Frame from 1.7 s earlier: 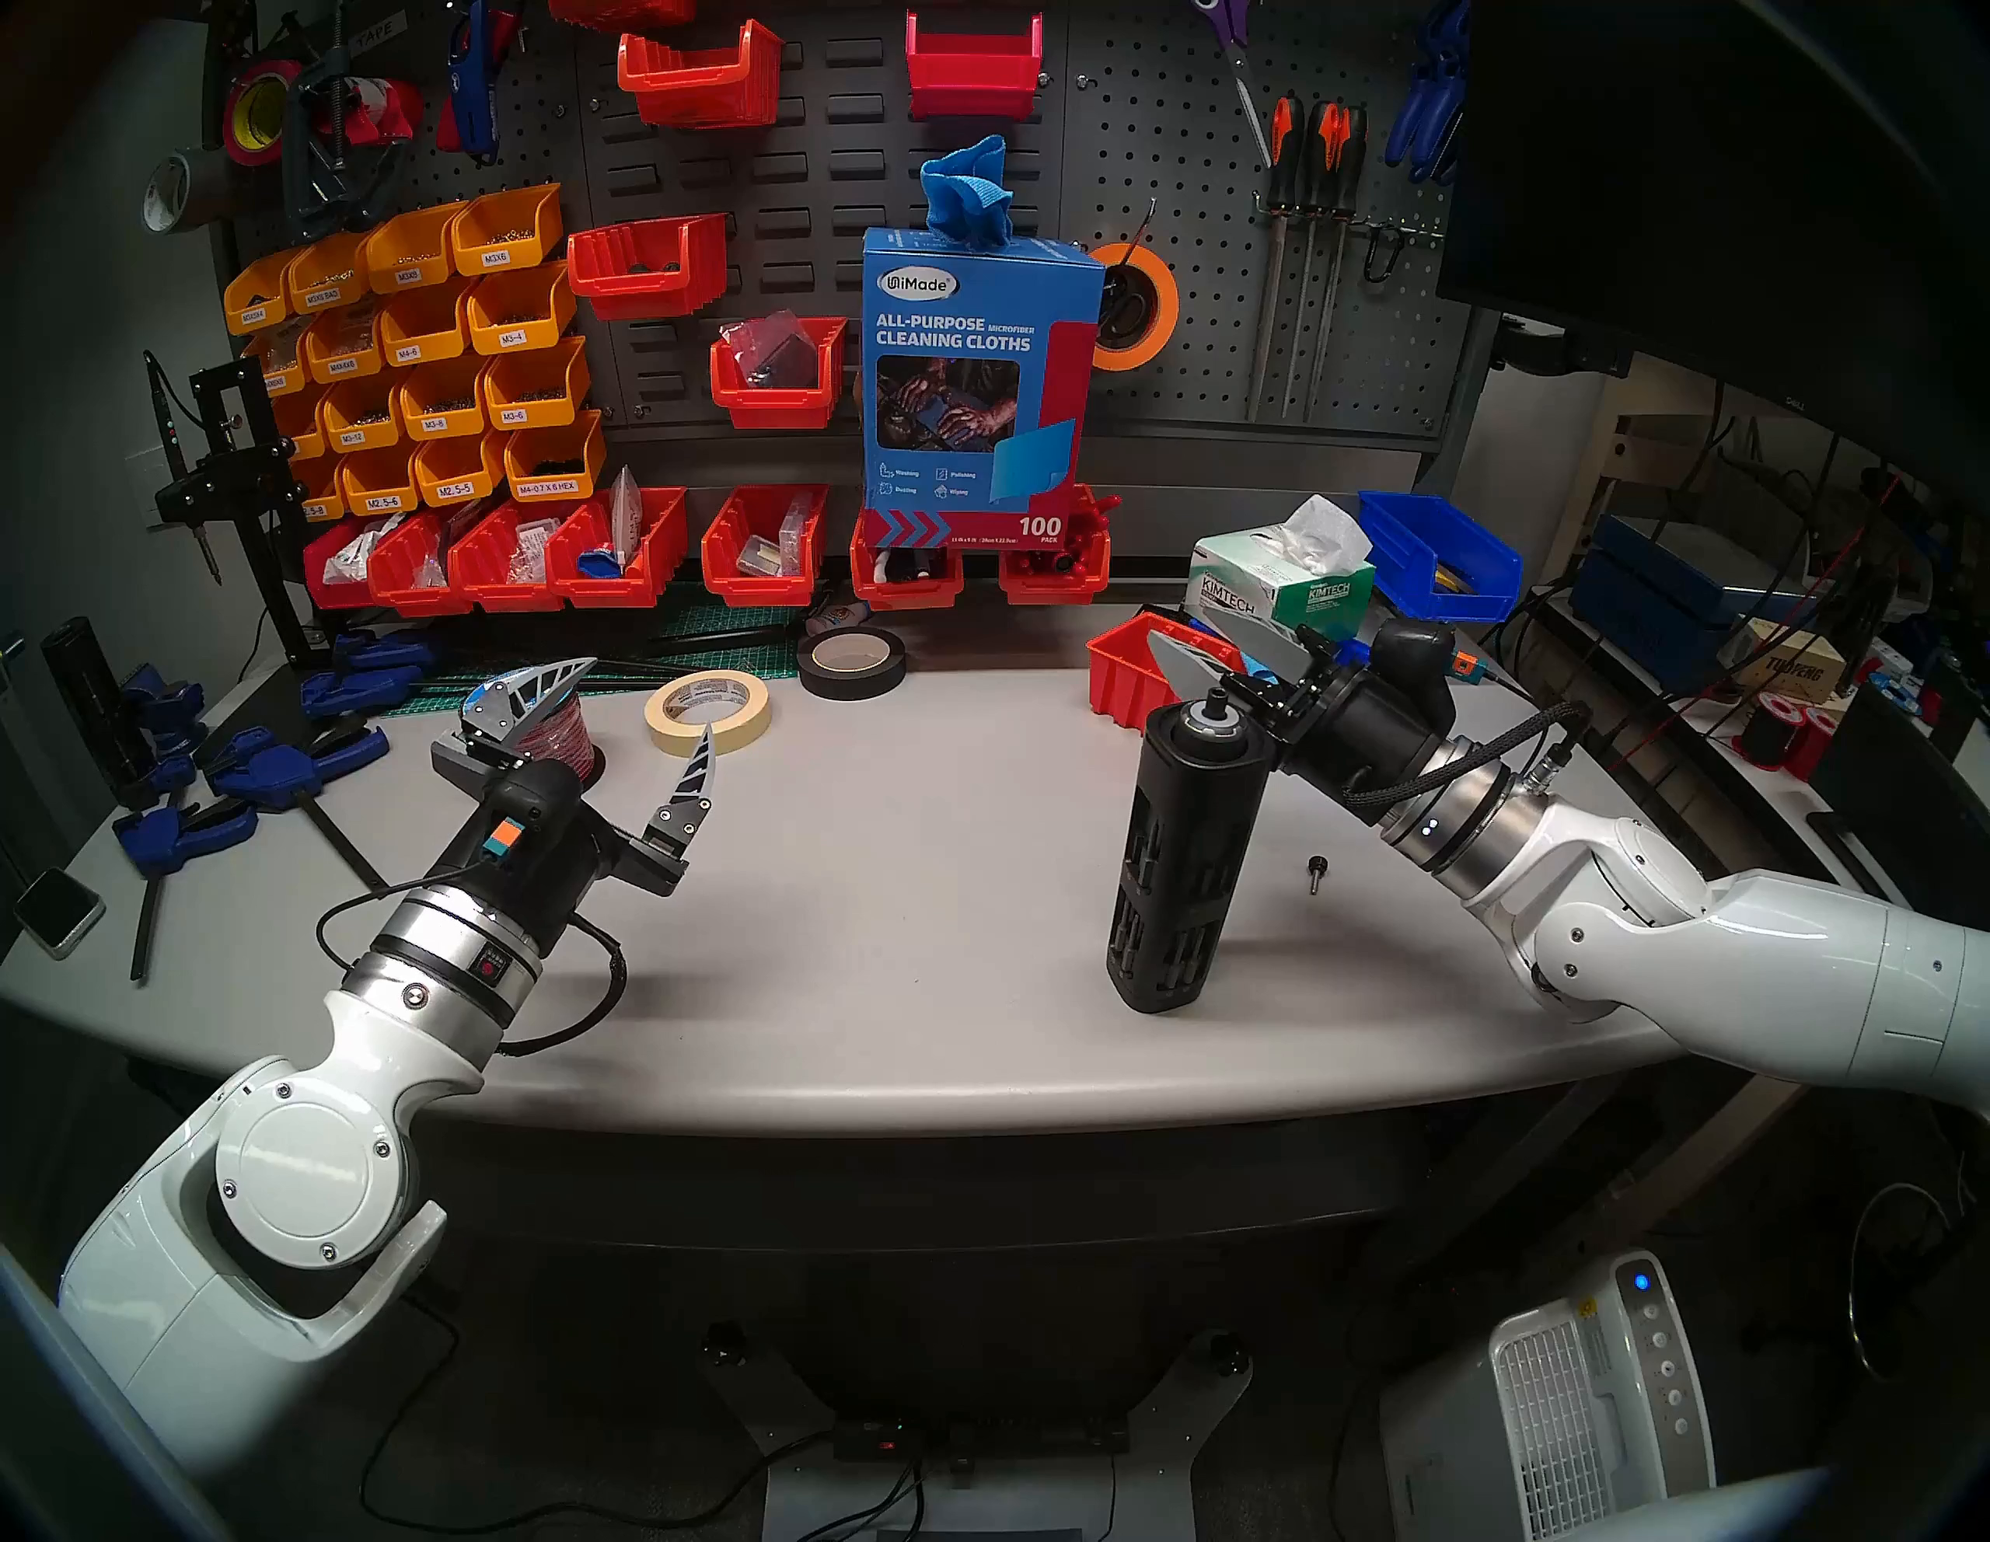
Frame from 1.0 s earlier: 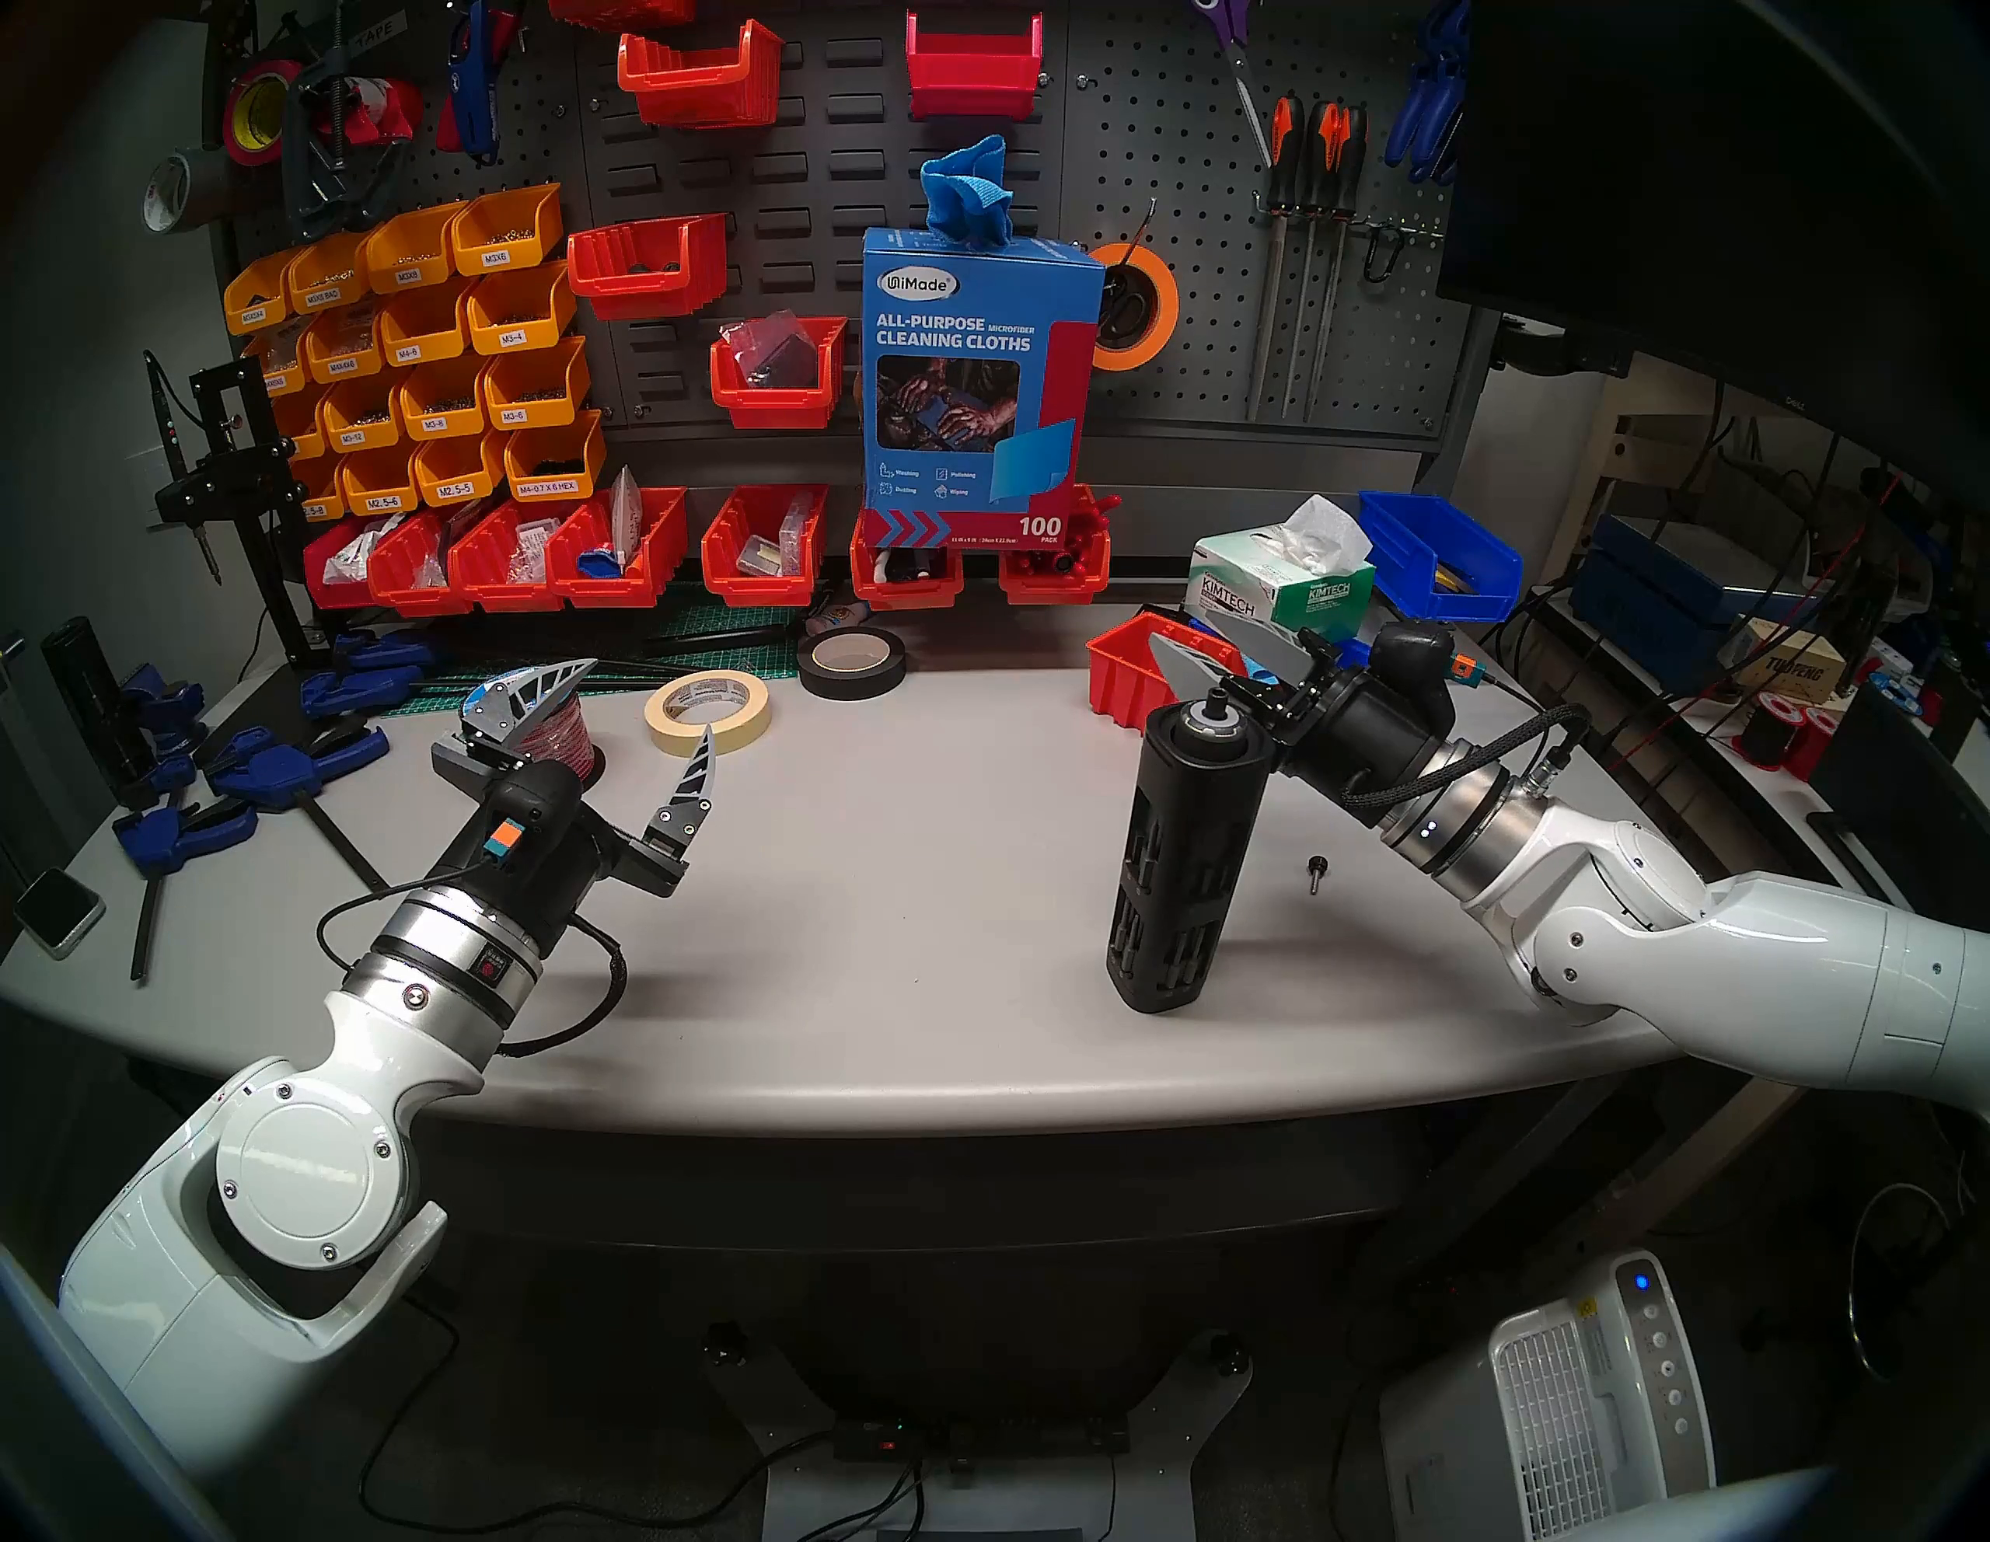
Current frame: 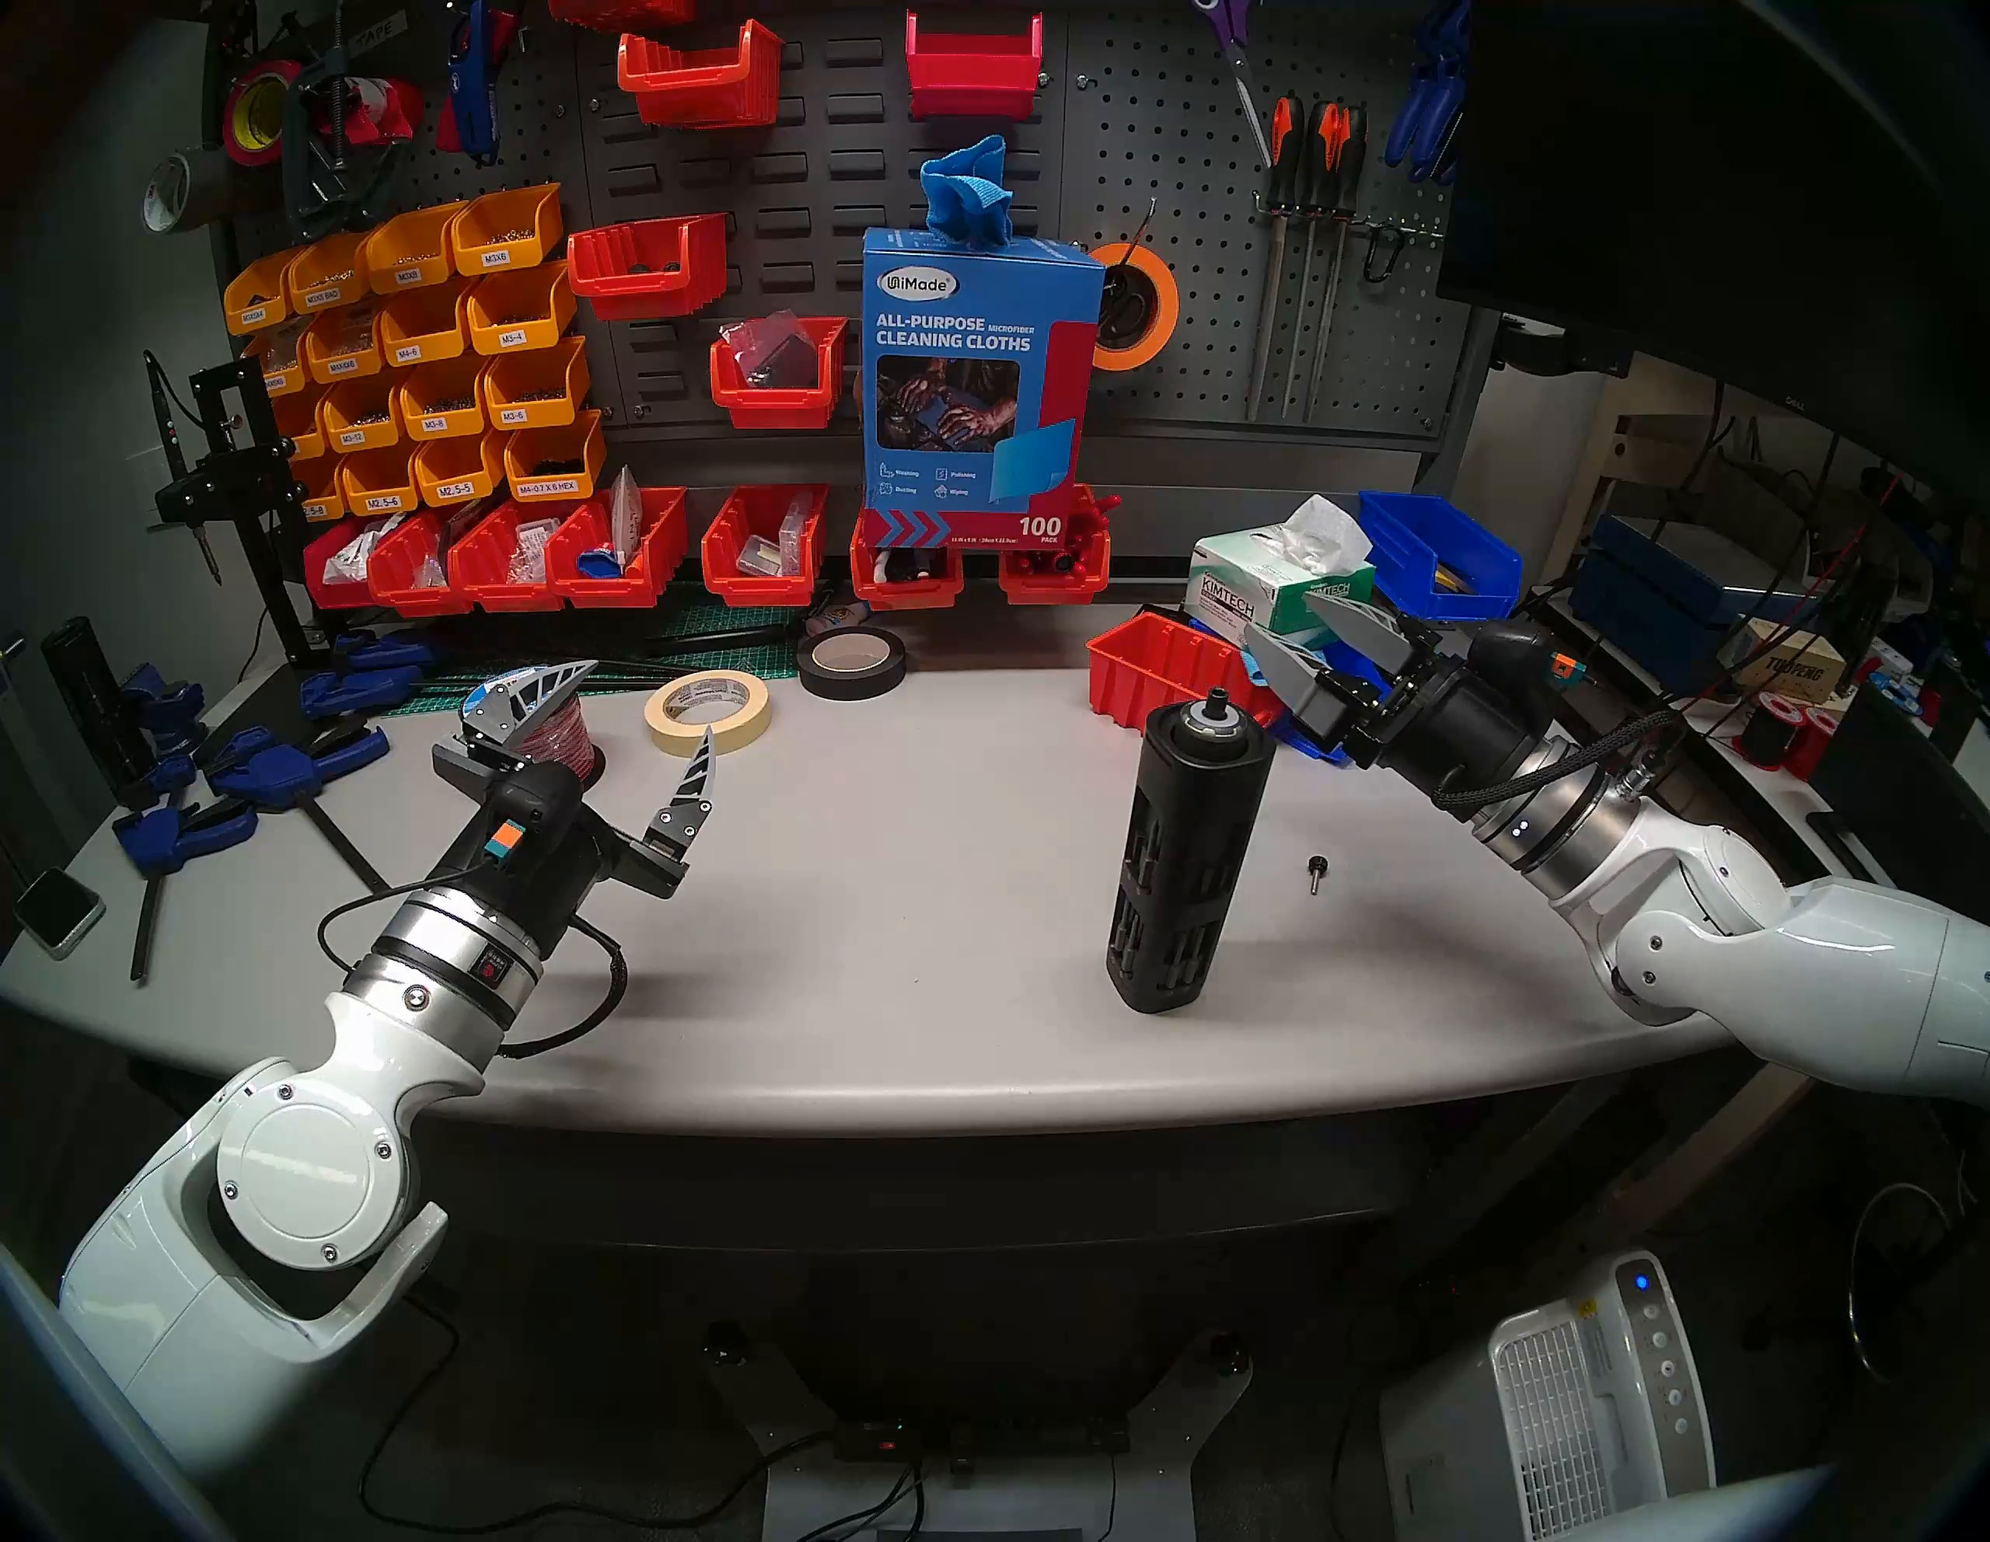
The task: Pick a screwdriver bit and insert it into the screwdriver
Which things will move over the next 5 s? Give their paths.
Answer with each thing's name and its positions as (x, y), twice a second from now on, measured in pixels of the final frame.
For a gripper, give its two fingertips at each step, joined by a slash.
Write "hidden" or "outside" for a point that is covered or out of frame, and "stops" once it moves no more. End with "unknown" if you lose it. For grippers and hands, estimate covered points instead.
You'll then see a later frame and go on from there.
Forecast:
robot's right gripper: (1354, 632)/(1306, 664) (1361, 647)/(1321, 687) (1370, 655)/(1334, 699) (1376, 659)/(1344, 709) (1393, 688)/(1365, 749) (1367, 736)/(1352, 818) (1392, 740)/(1377, 825) (1399, 697)/(1383, 785) (1390, 684)/(1379, 777) (1368, 705)/(1370, 806) (1349, 719)/(1367, 829)

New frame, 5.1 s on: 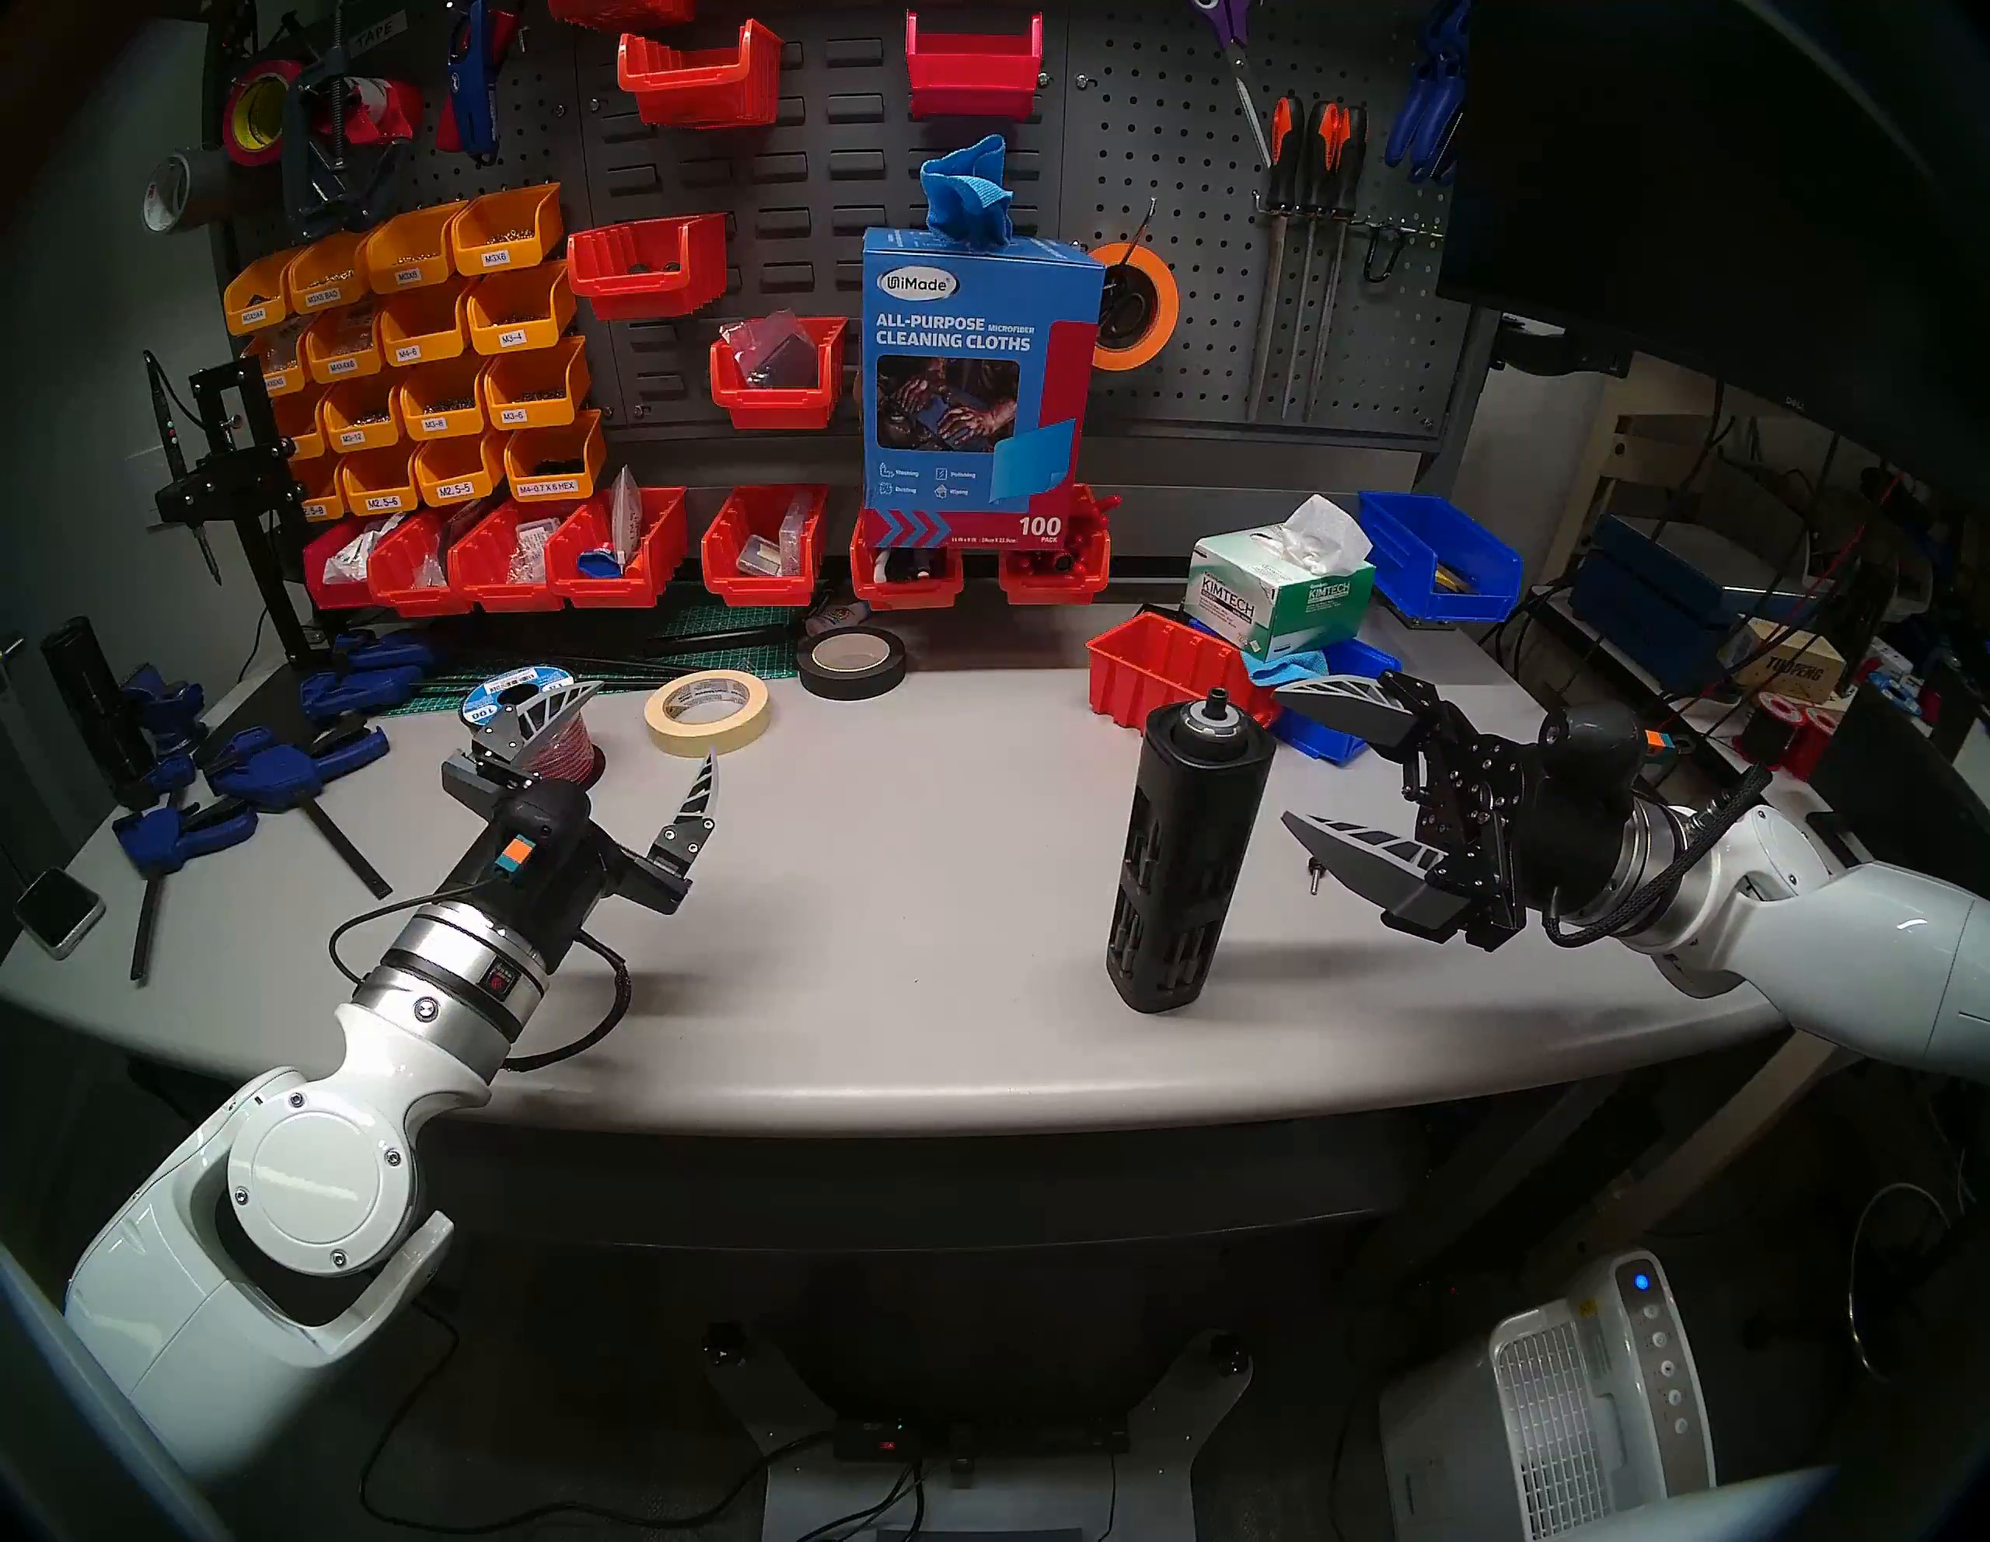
robot's right gripper: (1347, 721)/(1368, 832) (1342, 732)/(1385, 853) (1375, 719)/(1439, 839) (1413, 728)/(1505, 839) (1410, 727)/(1516, 825) (1377, 717)/(1464, 818) (1352, 698)/(1416, 791) (1329, 706)/(1377, 796) (1311, 709)/(1349, 798) (1298, 709)/(1330, 797) (1290, 718)/(1317, 804)

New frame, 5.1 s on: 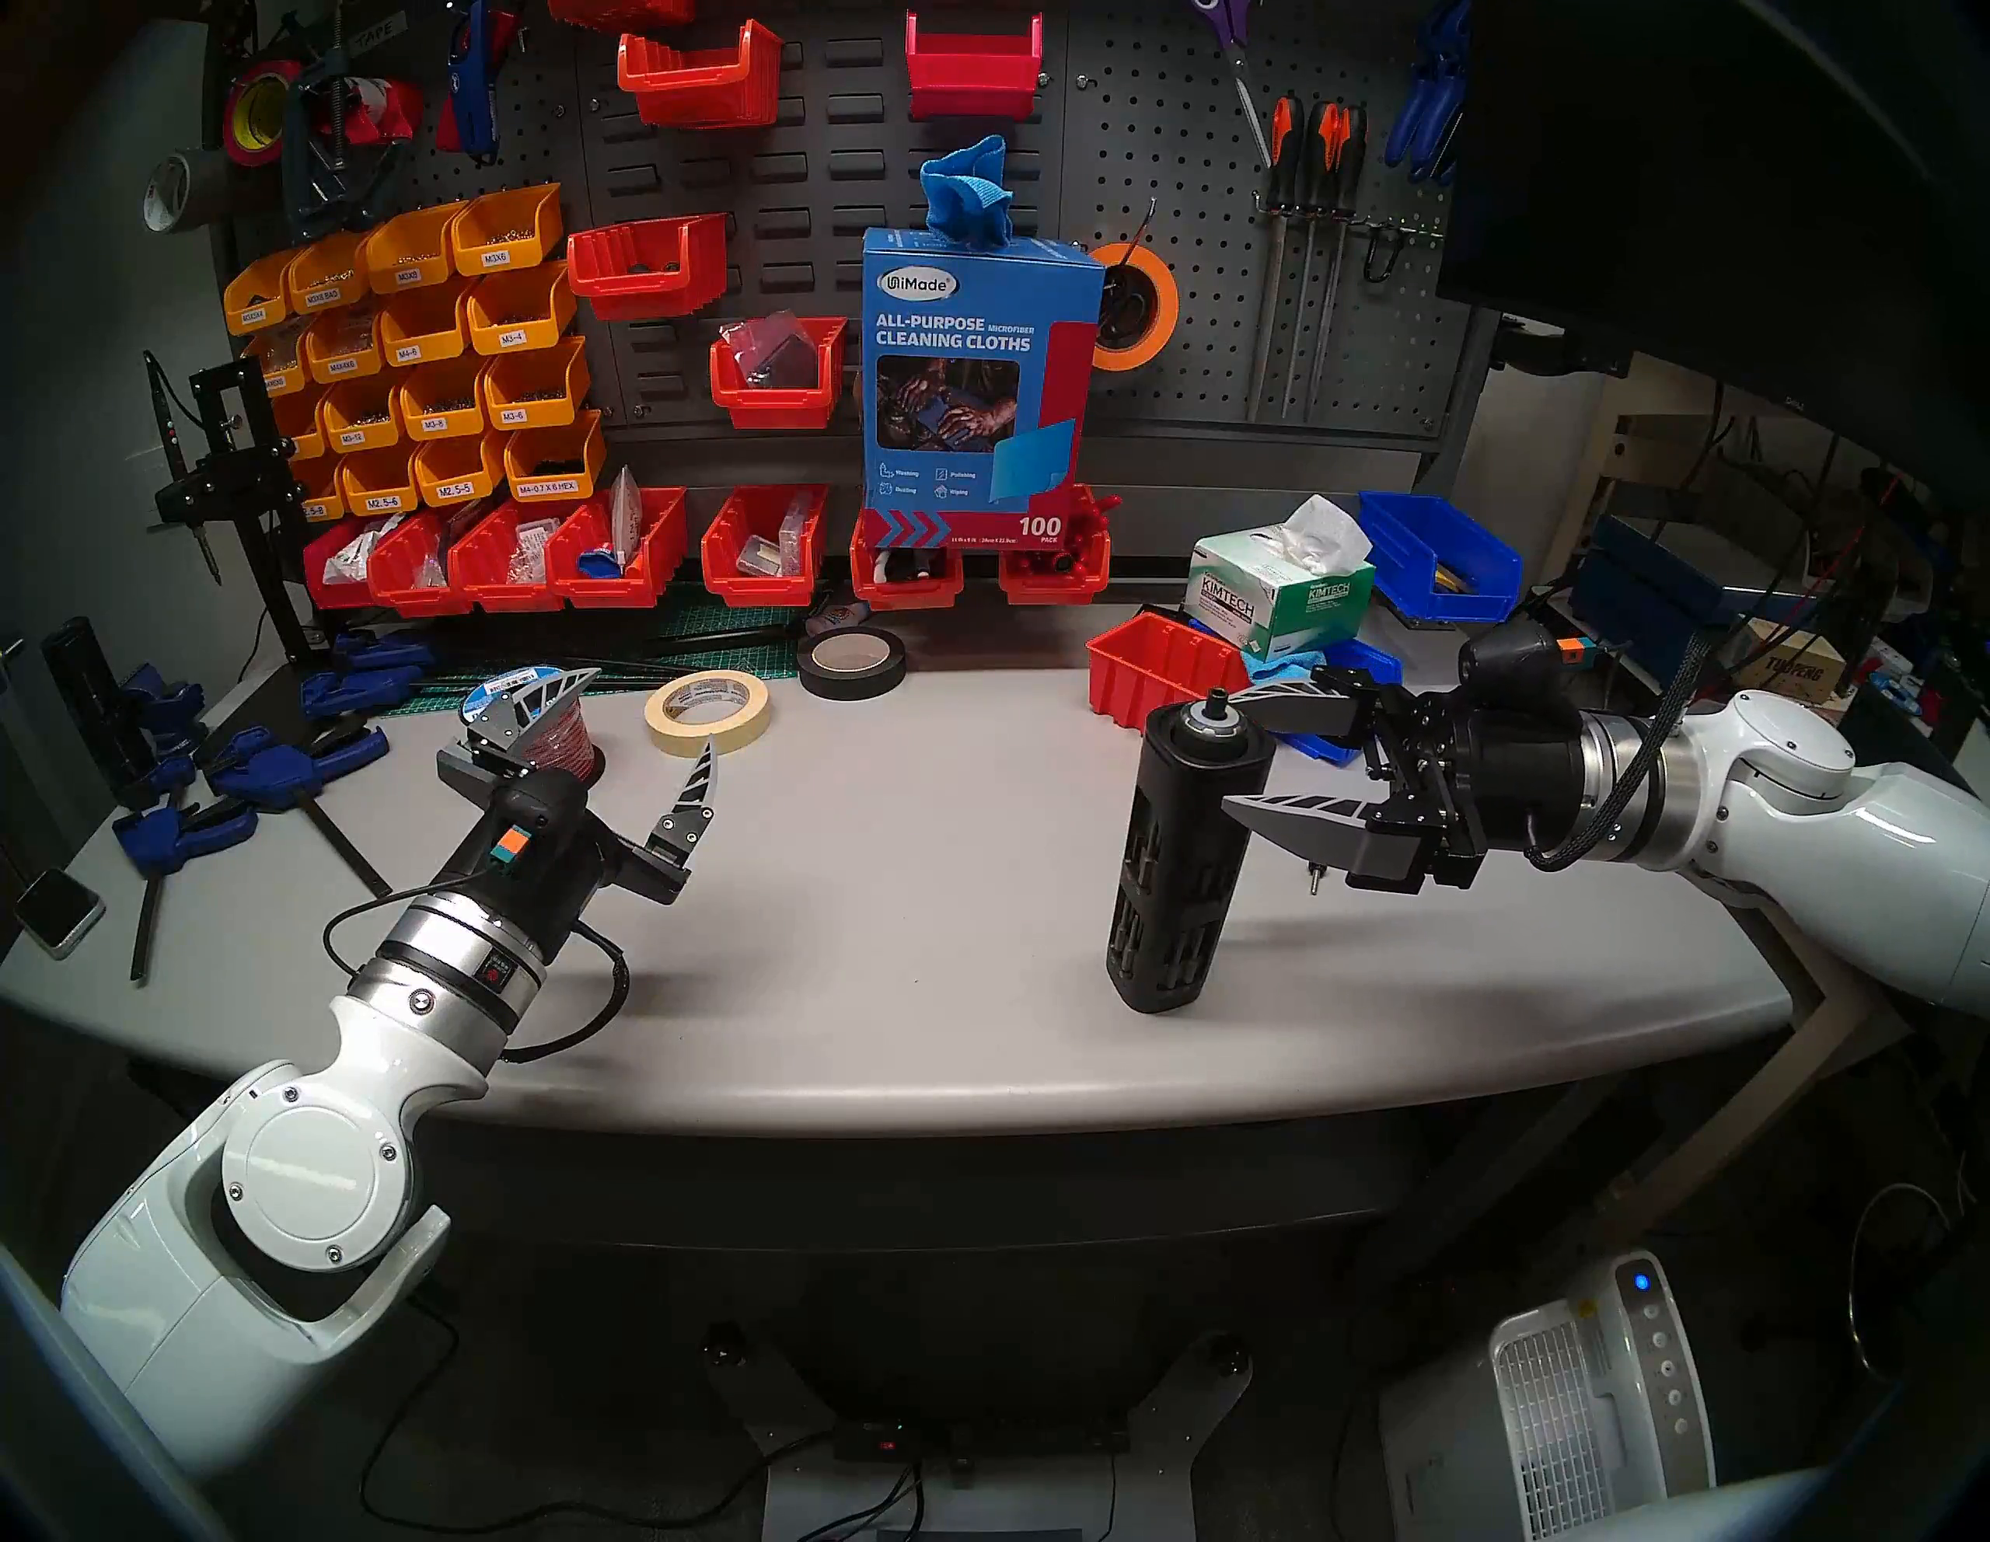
black cylindrical screwdriver: (1185, 852) (1185, 852) (1185, 852) (1185, 851) (1185, 850) (1183, 849) (1169, 852) (1143, 856) stops
robot's right gripper: (1287, 720)/(1313, 806) (1270, 735)/(1290, 821) (1258, 738)/(1271, 823) (1247, 739)/(1254, 822) (1246, 738)/(1247, 819) (1244, 750)/(1244, 805) (1228, 754)/(1224, 812) (1202, 749)/(1191, 800) (1165, 738)/(1143, 797) (1144, 737)/(1119, 794) (1151, 742)/(1129, 789)

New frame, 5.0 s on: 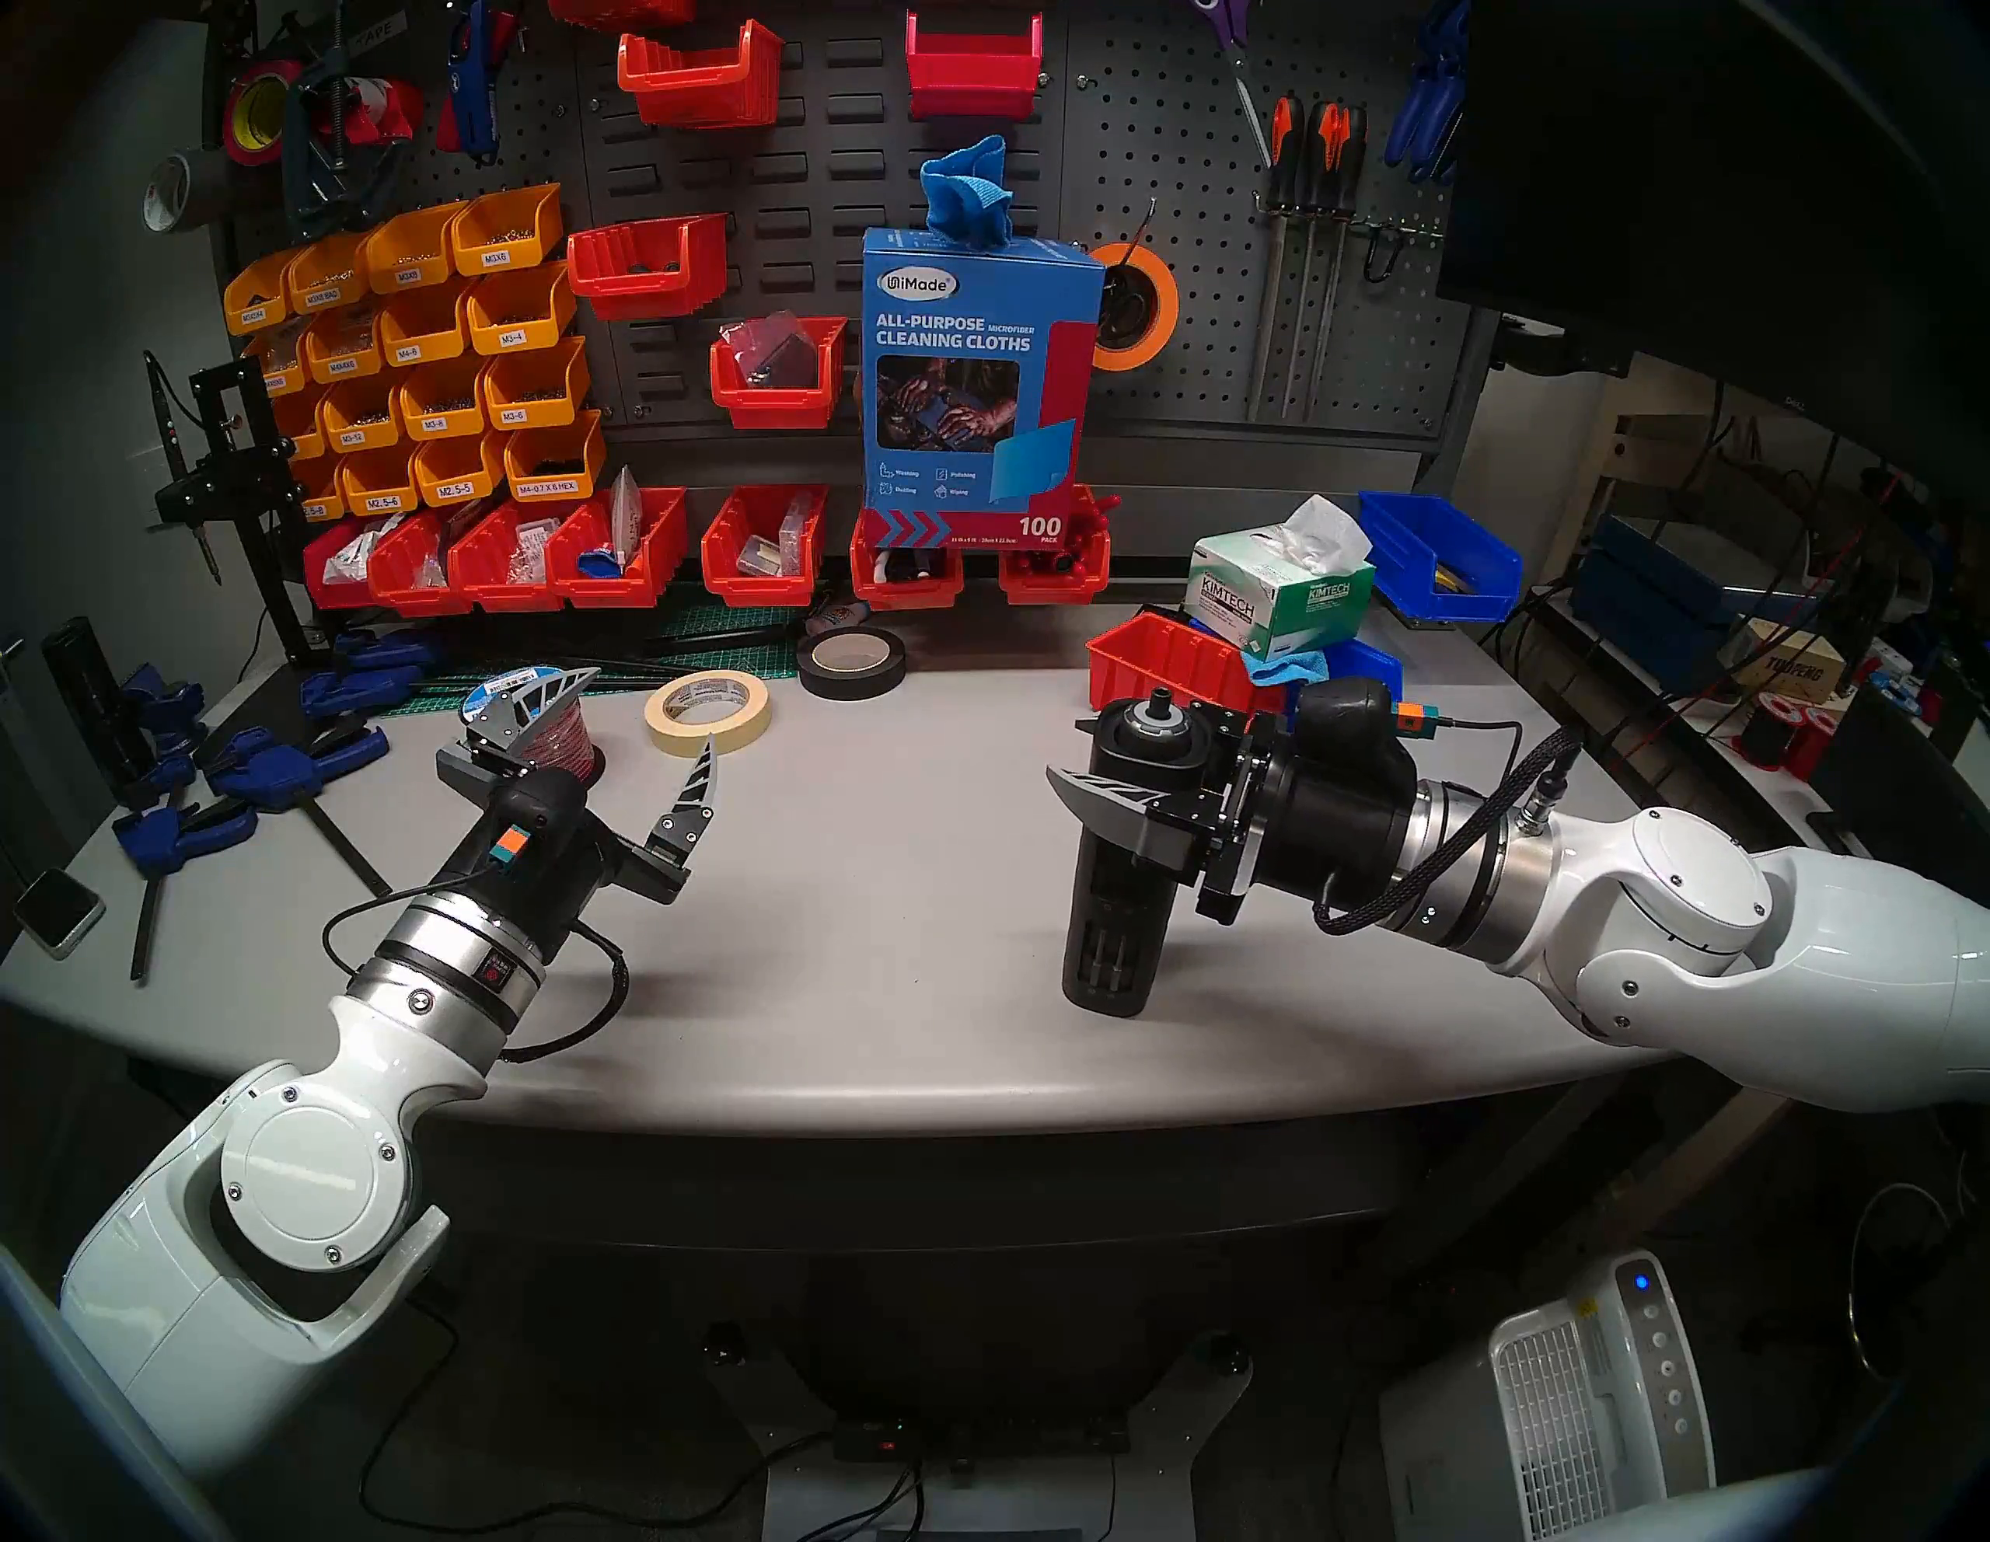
black cylindrical screwdriver: (1135, 852) (1129, 852) (1126, 852) (1126, 852) (1126, 852) (1126, 852) (1126, 852) (1126, 852) (1122, 850) (1112, 839) (1080, 811)
robot's right gripper: (1151, 742)/(1129, 789) (1150, 738)/(1128, 783) (1158, 713)/(1122, 790) (1162, 711)/(1125, 788) (1163, 710)/(1126, 787) (1163, 710)/(1126, 787) (1170, 710)/(1131, 788) (1153, 722)/(1119, 805) (1148, 733)/(1123, 794) (1131, 727)/(1111, 774) (1096, 698)/(1073, 743)

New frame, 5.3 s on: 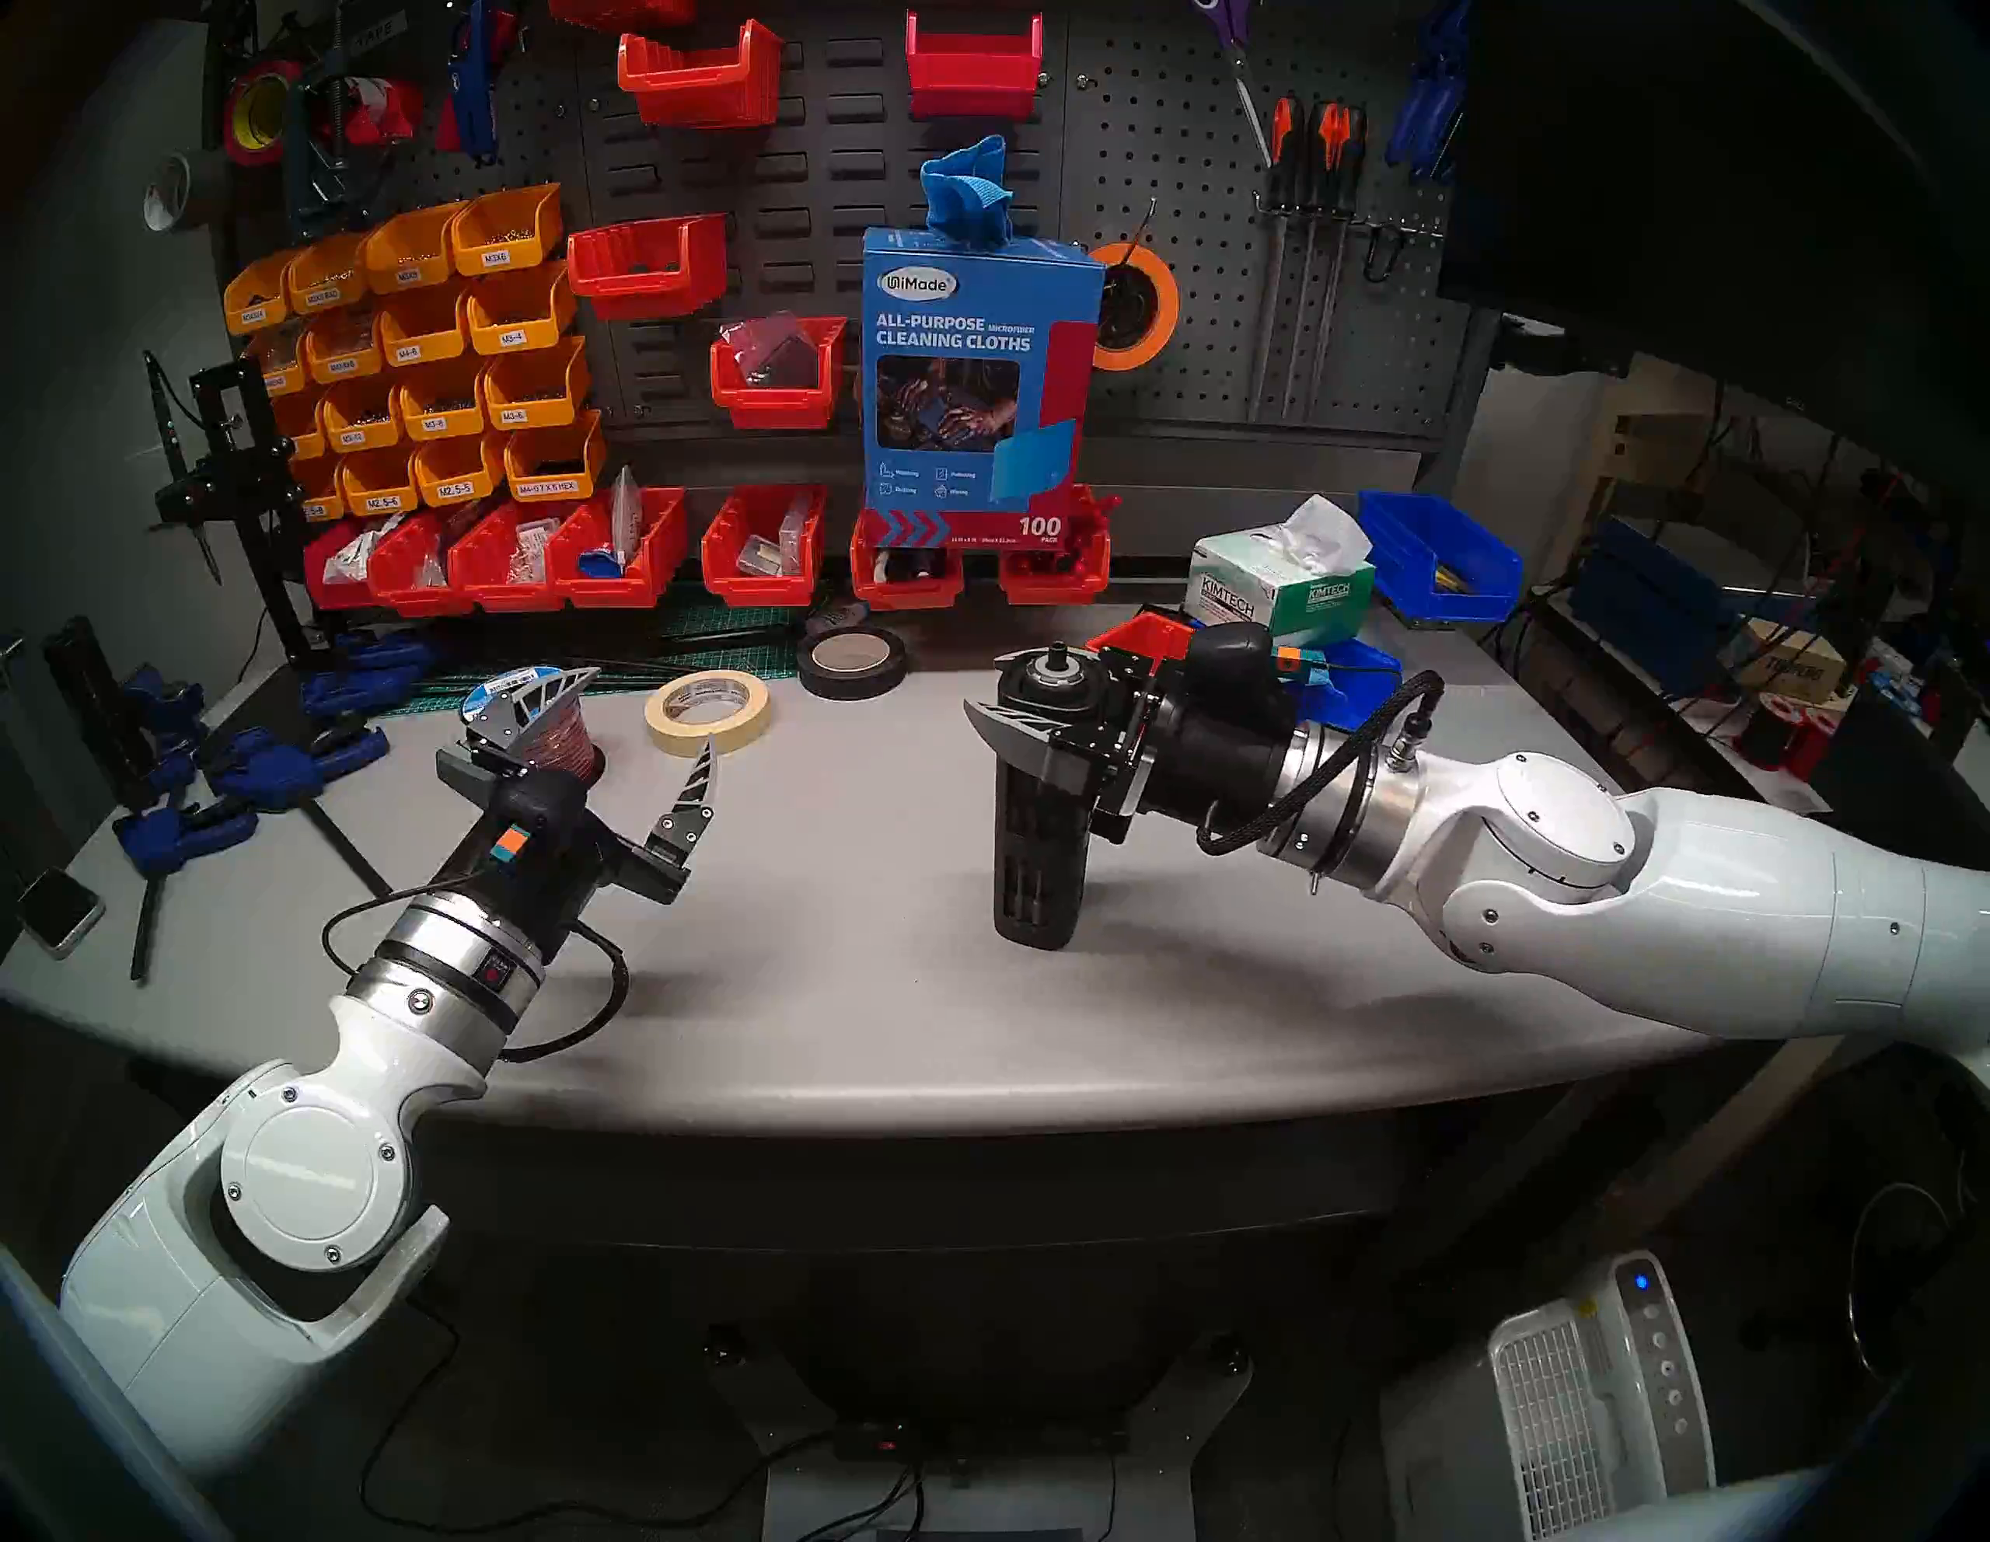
black cylindrical screwdriver: (1048, 793) (996, 777) (949, 763) (921, 752) (903, 744) (899, 740) (905, 739) (912, 737) (914, 732) stops
robot's left gripper: (571, 702)/(688, 770) (571, 703)/(688, 770) (572, 702)/(688, 770) (572, 702)/(688, 770) (571, 702)/(688, 770) (571, 702)/(688, 770) (620, 698)/(730, 772) (711, 705)/(809, 787) (761, 733)/(854, 810) (745, 697)/(843, 762) (731, 688)/(832, 751)
robot's right gripper: (1062, 684)/(1038, 724) (1003, 665)/(977, 702) (953, 655)/(927, 692) (923, 644)/(897, 681) (905, 637)/(879, 673) (905, 638)/(878, 675) (910, 640)/(884, 678) (920, 639)/(895, 676) (921, 631)/(895, 666) stops

